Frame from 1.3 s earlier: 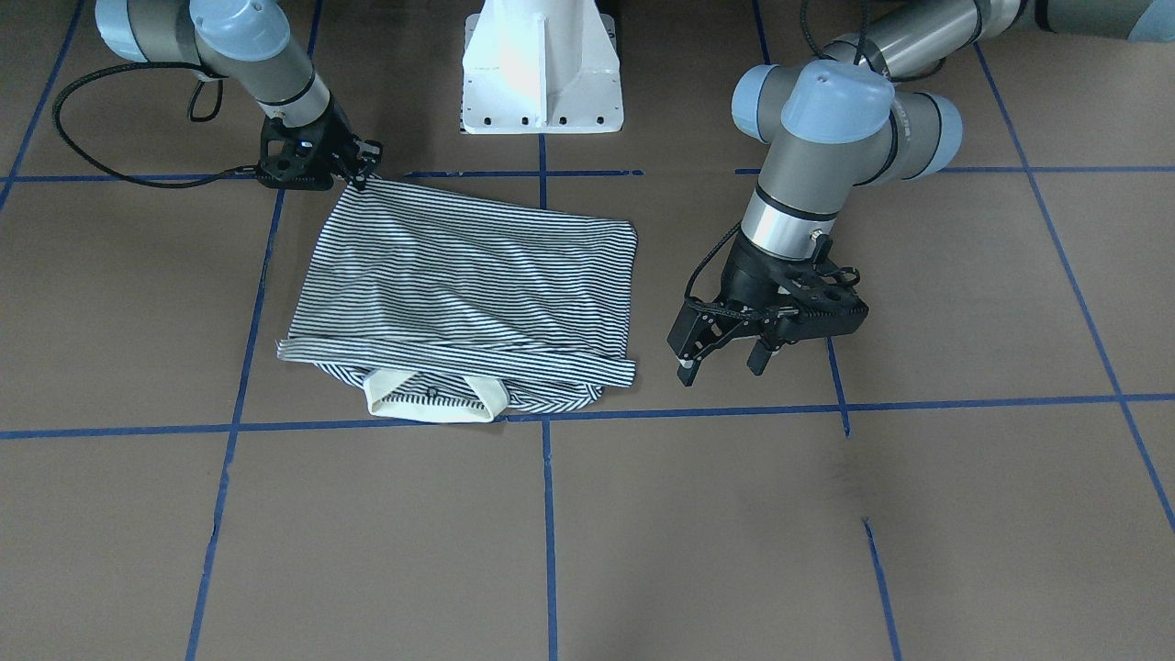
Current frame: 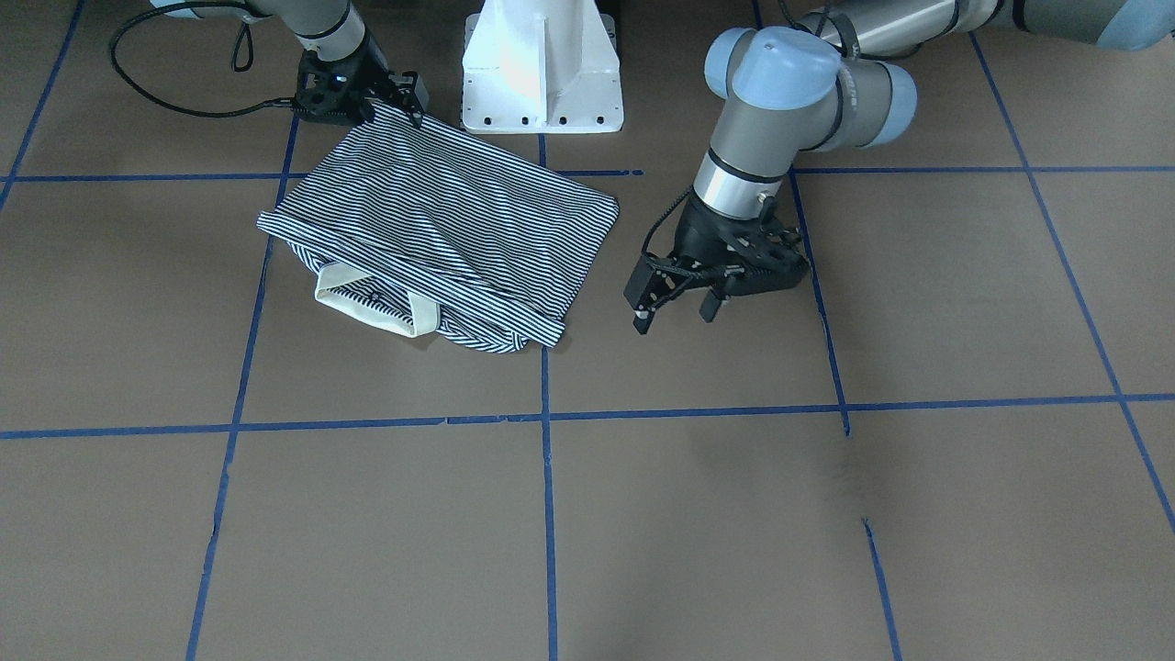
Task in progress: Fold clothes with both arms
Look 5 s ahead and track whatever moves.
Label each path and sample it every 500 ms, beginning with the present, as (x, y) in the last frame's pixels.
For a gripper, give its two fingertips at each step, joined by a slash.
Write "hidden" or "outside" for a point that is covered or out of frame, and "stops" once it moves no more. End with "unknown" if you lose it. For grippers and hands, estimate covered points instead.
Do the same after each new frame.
striped shirt with white collar: (443, 233) (443, 233) (443, 233) (443, 233) (443, 233) (443, 233) (448, 238) (493, 277) (537, 316) (576, 360) (593, 384)
robot's left gripper: (683, 289)/(624, 302) (635, 199)/(589, 224) (625, 197)/(584, 227) (626, 195)/(586, 224) (618, 201)/(588, 221) (602, 211)/(601, 212) (614, 232)/(613, 232) (662, 300)/(661, 301) (685, 399)/(683, 400) (701, 502)/(699, 503) (757, 538)/(716, 548)
robot's right gripper: (423, 137)/(375, 133) (417, 177)/(359, 177) (417, 186)/(357, 188) (417, 187)/(357, 189) (416, 187)/(356, 189) (412, 189)/(352, 190) (409, 190)/(349, 191) (405, 193)/(345, 193) (400, 199)/(340, 199) (402, 204)/(341, 203) (402, 215)/(342, 213)

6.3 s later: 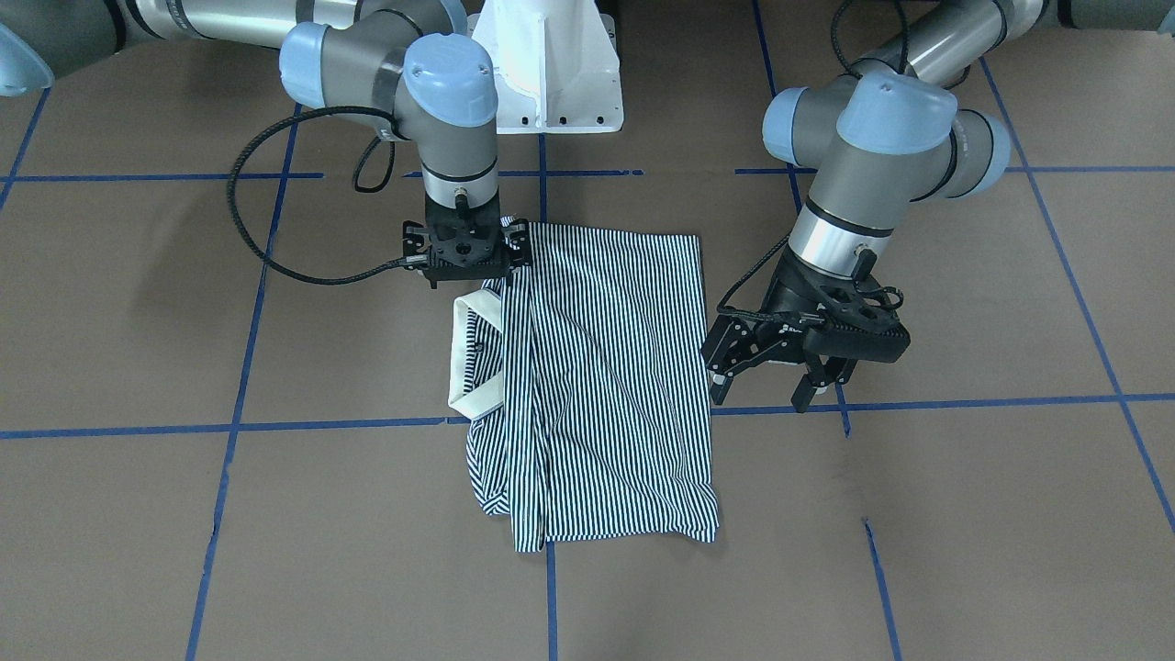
robot's left gripper: (793, 411)/(717, 403) (789, 391)/(714, 379) (788, 386)/(714, 374) stops
robot's right gripper: (505, 281)/(438, 284) (529, 242)/(467, 243) (535, 243)/(476, 243) (529, 247)/(471, 247) (520, 250)/(462, 248) (502, 257)/(442, 254) (443, 226)/(380, 223) (489, 226)/(425, 228) (519, 245)/(458, 249) (516, 253)/(457, 256) (509, 256)/(450, 259)

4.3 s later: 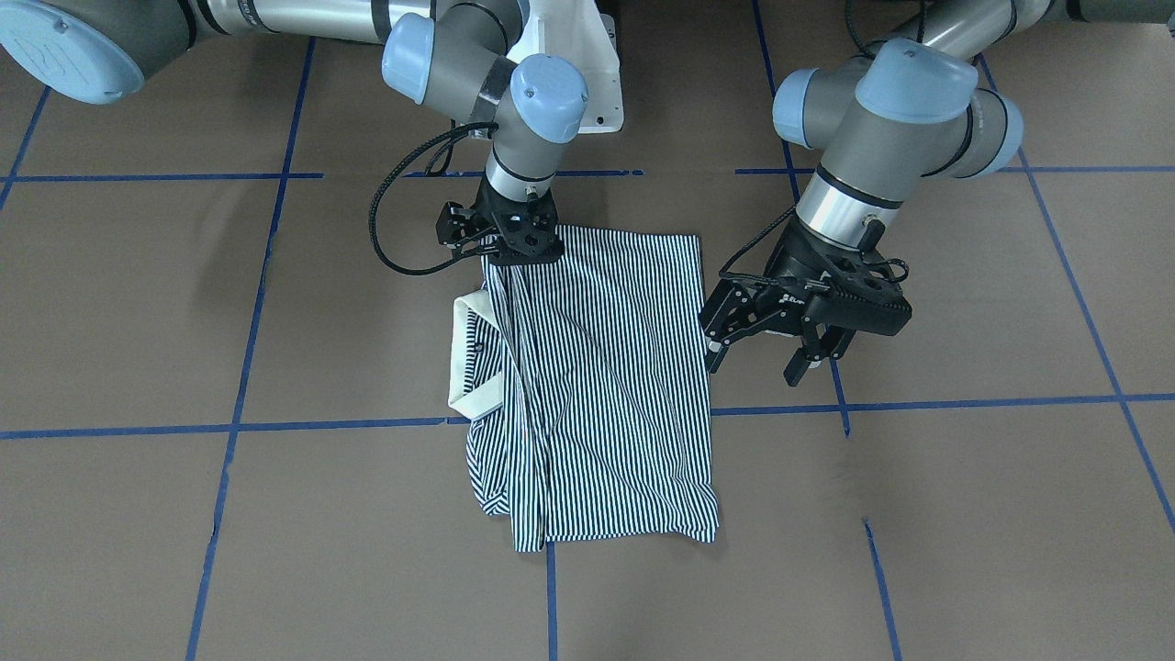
robot's right gripper: (517, 251)/(457, 254) (511, 256)/(452, 258) (493, 259)/(434, 261) (455, 246)/(393, 248) (485, 246)/(424, 253) (517, 247)/(461, 259) (518, 256)/(484, 264) (528, 272)/(506, 279) (520, 274)/(509, 277) (513, 275)/(507, 276) (501, 267)/(500, 267)

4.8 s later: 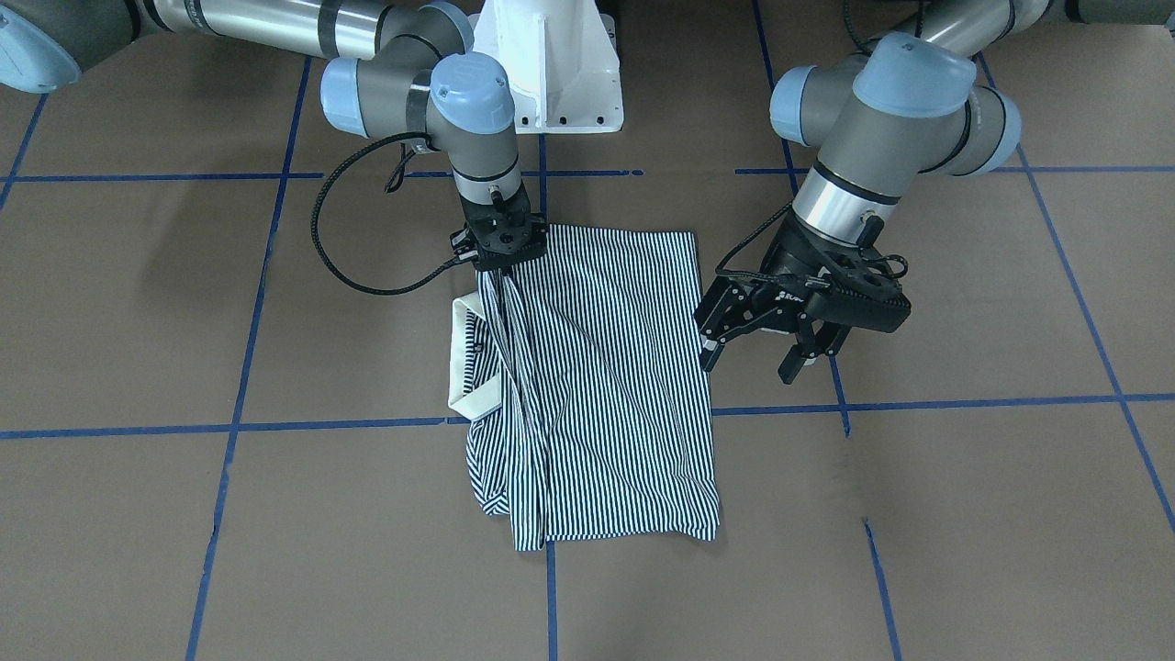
robot's left gripper: (779, 380)/(706, 368) (777, 381)/(704, 368) (776, 381)/(703, 369) (776, 381)/(703, 369) (797, 380)/(723, 367) (816, 387)/(742, 374) (818, 390)/(744, 377) (816, 392)/(742, 379) (780, 365)/(713, 360) (698, 283)/(646, 299) (677, 236)/(634, 261)
robot's right gripper: (507, 271)/(507, 271) (486, 259)/(486, 259) (471, 262)/(452, 266) (493, 306)/(428, 317) (519, 383)/(452, 392) (527, 405)/(460, 414) (467, 432)/(397, 442) (362, 471)/(283, 487) (408, 418)/(327, 431) (438, 307)/(364, 314) (454, 285)/(383, 290)

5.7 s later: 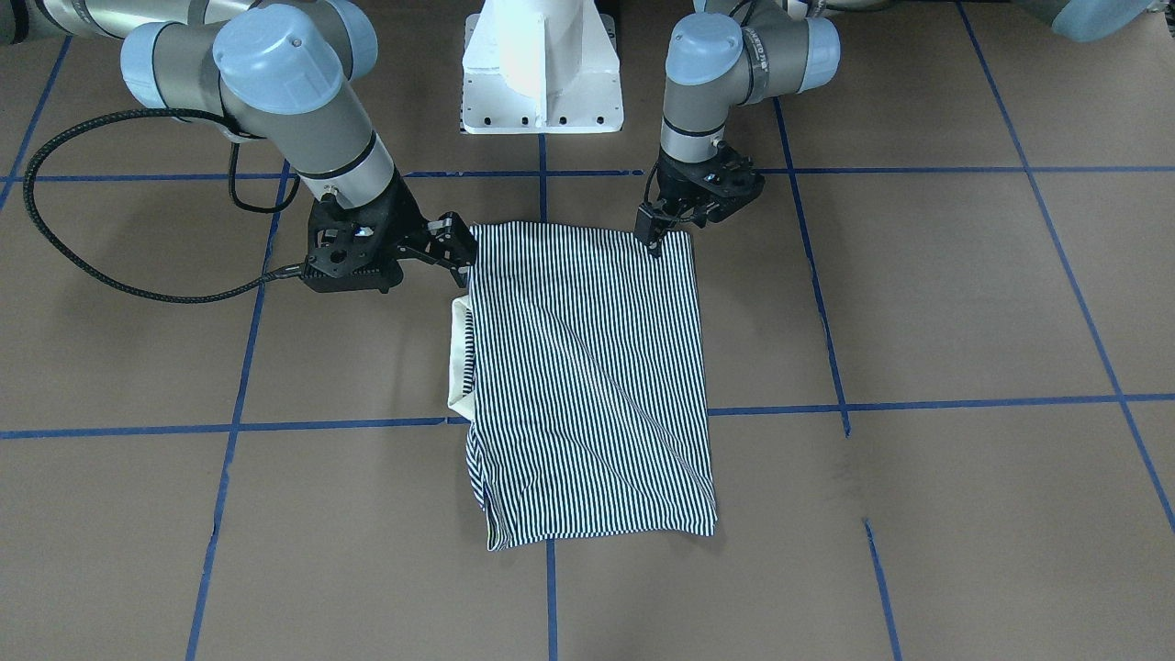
robot's left gripper: (696, 228)/(654, 255) (694, 233)/(658, 256) (680, 244)/(664, 254) (669, 244)/(668, 244) (665, 238)/(663, 238) (657, 233)/(655, 233) (651, 226)/(650, 226) (648, 220)/(646, 220) stops
robot's right gripper: (462, 282)/(391, 288) (464, 281)/(393, 287) (463, 281)/(393, 287) (462, 281)/(392, 287) (471, 274)/(403, 272) (502, 249)/(447, 232) (517, 246)/(472, 217) (539, 261)/(496, 227) (530, 262)/(489, 225) stops

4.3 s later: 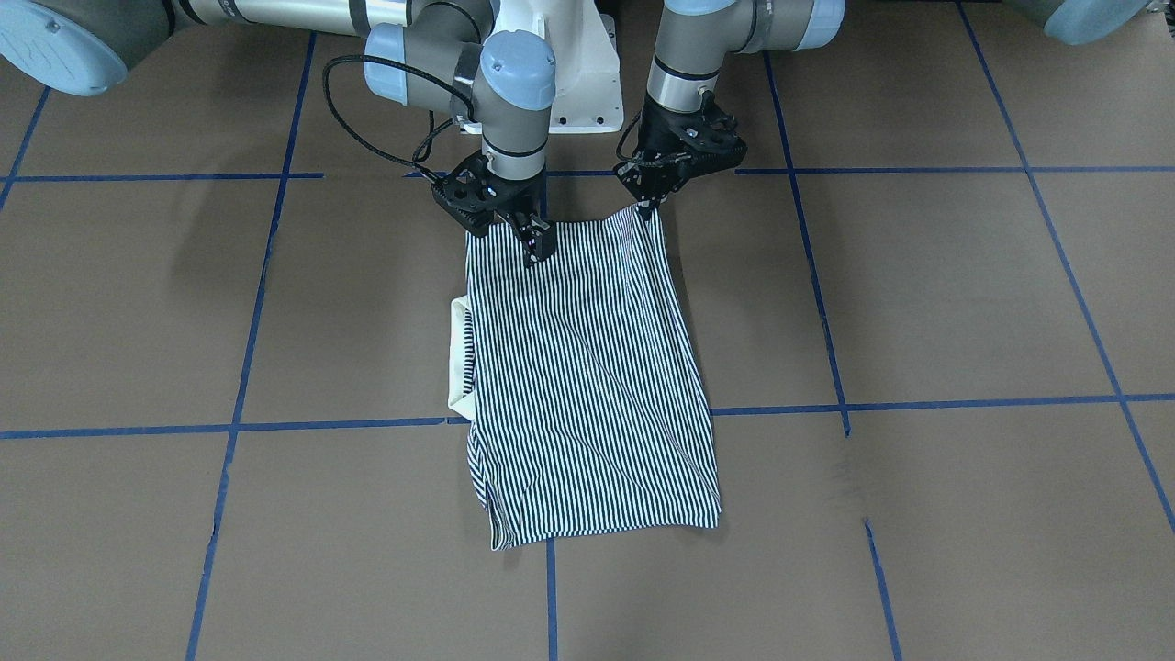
robot's right gripper: (530, 265)/(489, 228) (527, 270)/(486, 233) (523, 269)/(483, 231) (521, 269)/(483, 232) (517, 266)/(485, 235) (520, 266)/(494, 241) (515, 257)/(511, 253) (525, 264)/(505, 242) (535, 269)/(505, 225) stops

